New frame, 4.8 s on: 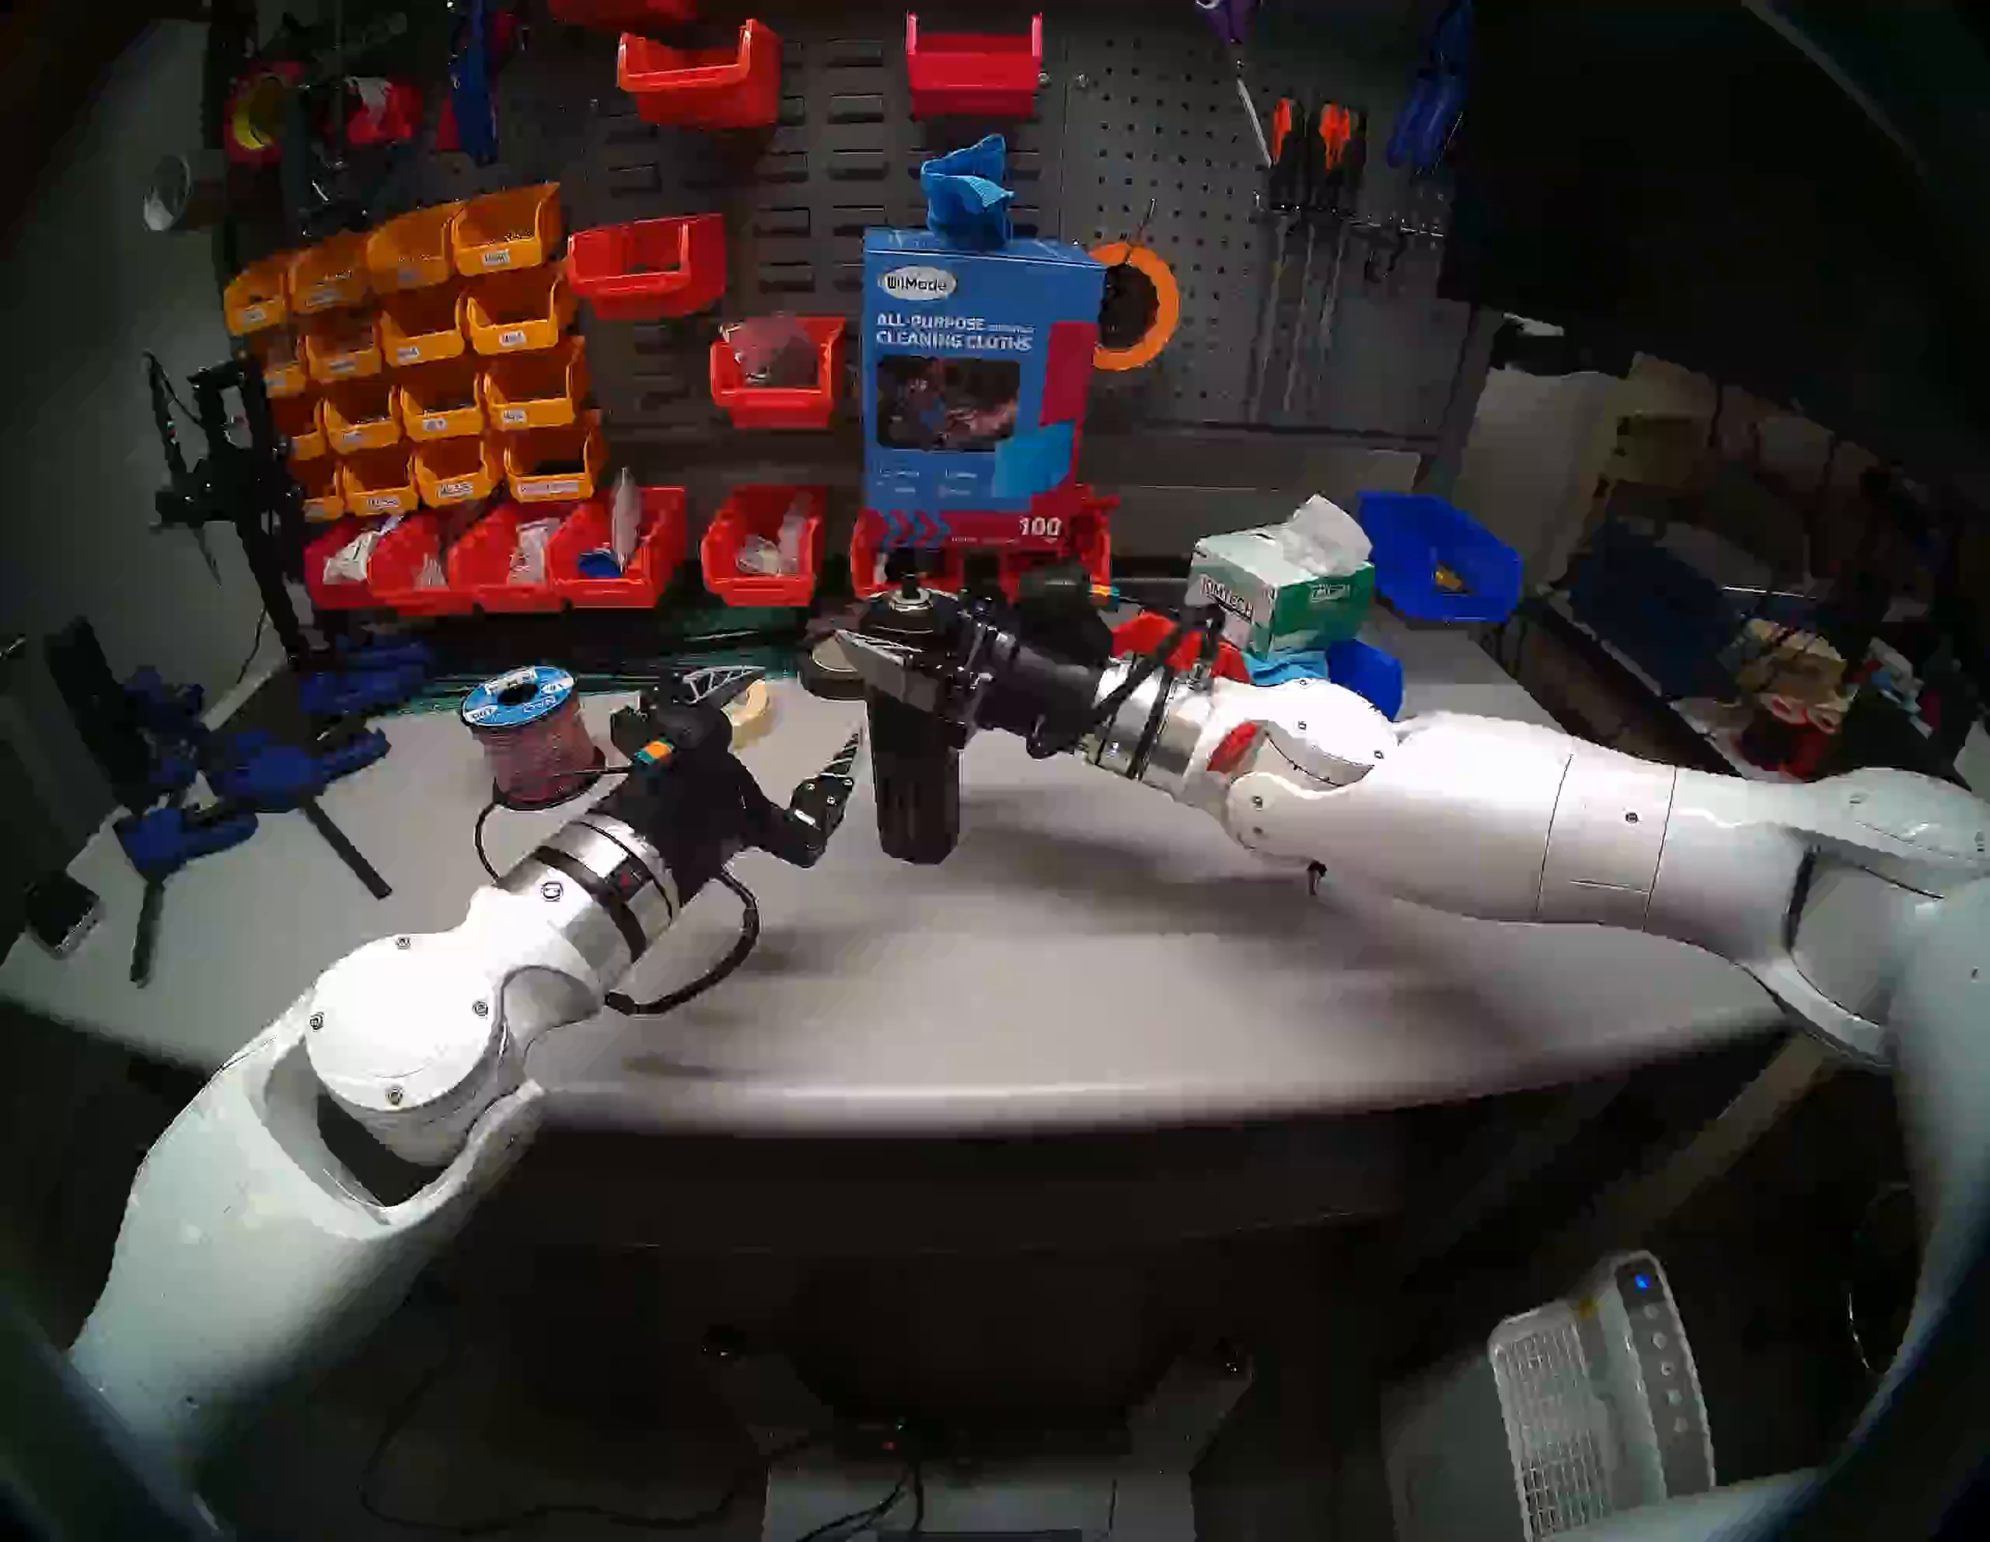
robot's left gripper: (738, 687)/(838, 749) (728, 695)/(828, 759) (733, 695)/(835, 755) (785, 749)/(805, 759) (793, 771)/(856, 803) (806, 794)/(867, 823) (826, 804)/(864, 821) (837, 808)/(872, 823) (845, 808)/(879, 823) stops

